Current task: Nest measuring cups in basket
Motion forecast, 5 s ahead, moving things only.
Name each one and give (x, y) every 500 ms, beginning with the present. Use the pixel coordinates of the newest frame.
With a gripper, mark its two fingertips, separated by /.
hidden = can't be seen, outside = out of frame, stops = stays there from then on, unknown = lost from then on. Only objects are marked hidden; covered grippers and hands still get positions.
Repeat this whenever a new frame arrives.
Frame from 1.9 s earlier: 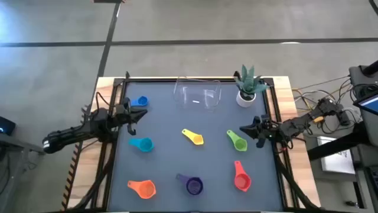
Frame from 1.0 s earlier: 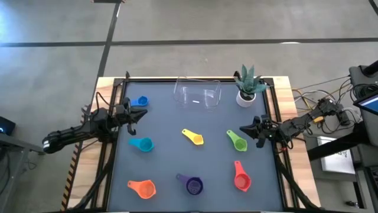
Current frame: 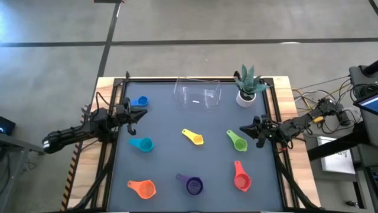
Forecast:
robot's left gripper: (148, 111)/(148, 111) (148, 111)/(148, 111) (148, 111)/(148, 111) (148, 111)/(148, 111) (147, 110)/(147, 110) (147, 112)/(147, 112) (159, 137)/(159, 137) (150, 164)/(150, 169) (143, 174)/(144, 182) (140, 181)/(142, 188) (143, 183)/(143, 184)

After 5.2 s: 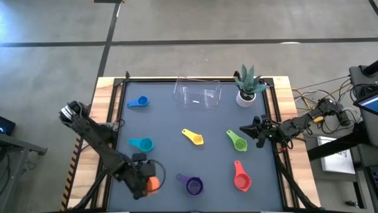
orange measuring cup: (148, 185) (175, 179) (187, 180) (190, 182) (190, 184) (191, 186) (191, 186) (191, 186) (191, 186) (192, 186) (194, 184)
robot's left gripper: (151, 178)/(151, 178) (181, 170)/(181, 170) (188, 174)/(188, 175) (191, 177)/(191, 178) (192, 176)/(191, 183) (192, 172)/(189, 181) (184, 175)/(181, 184) (184, 172)/(180, 181) (185, 170)/(179, 183) (186, 172)/(181, 184) (186, 172)/(183, 178)

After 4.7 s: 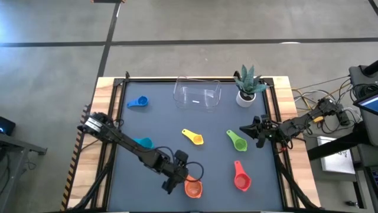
orange measuring cup: (192, 186) (196, 183) (185, 193) (185, 193) (185, 193) (185, 193) (188, 191) (191, 180) (188, 153) (182, 150) (181, 155)
purple measuring cup: (192, 188) (194, 186) (181, 195) (181, 195) (181, 195) (181, 195) (184, 192) (188, 182) (186, 156) (180, 154) (180, 158)
robot's left gripper: (187, 170)/(182, 181) (185, 173)/(183, 176) (182, 164)/(181, 167) (182, 166)/(181, 170) (189, 172)/(182, 178) (190, 177)/(183, 182) (192, 180)/(187, 182) (194, 167)/(194, 167) (176, 139)/(176, 139) (174, 140)/(174, 141) (175, 146)/(175, 147)

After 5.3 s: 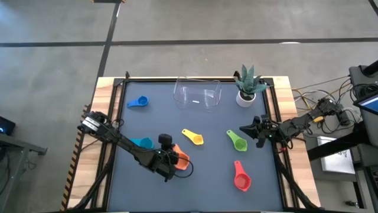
robot's left gripper: (175, 144)/(175, 148) (171, 145)/(170, 153) (171, 145)/(171, 154) (166, 145)/(165, 153) (167, 143)/(167, 151) stops
robot's right gripper: (239, 129)/(239, 129) (239, 129)/(239, 129) (239, 129)/(239, 129) (239, 129)/(239, 129) (239, 129)/(239, 129) (240, 126)/(240, 126) (245, 124)/(245, 124) (230, 147)/(230, 147) (238, 170)/(238, 170) (243, 174)/(243, 174) (244, 177)/(246, 172)

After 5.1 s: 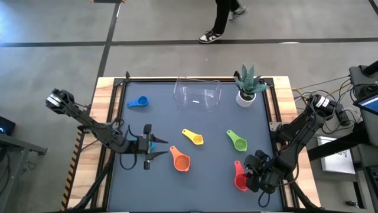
red measuring cup: (242, 177) (242, 177) (236, 170) (211, 157) (189, 152) (184, 156) (180, 159) stops
robot's left gripper: (169, 143)/(169, 151) (169, 143)/(169, 151) (169, 143)/(169, 151) (163, 139)/(163, 146) (153, 134)/(153, 139) stops
robot's right gripper: (244, 178)/(247, 172) (246, 178)/(248, 172) (244, 172)/(244, 172) (210, 150)/(210, 150) (185, 151)/(185, 151) (182, 155)/(182, 155) (182, 154)/(182, 154) (182, 154)/(182, 154) (182, 154)/(182, 154) (182, 156)/(182, 153) (182, 155)/(182, 150)

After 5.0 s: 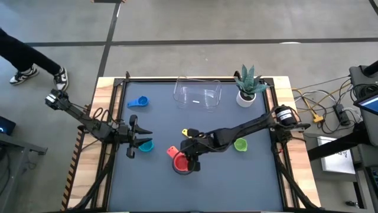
teal measuring cup: (142, 144) (142, 144) (142, 144) (142, 144) (142, 144) (142, 144) (154, 149) (169, 156) (179, 161) stops
robot's left gripper: (153, 133)/(152, 138) (153, 134)/(152, 138) (154, 133)/(153, 138) (152, 133)/(152, 138) (147, 146)/(148, 152) (145, 144)/(146, 153) (148, 151)/(148, 151) (171, 164)/(171, 164) (180, 171)/(180, 171) (180, 168)/(180, 168) (180, 166)/(178, 169)
robot's right gripper: (182, 155)/(182, 150) (185, 155)/(185, 151) (194, 149)/(194, 144) (202, 147)/(202, 142) stops

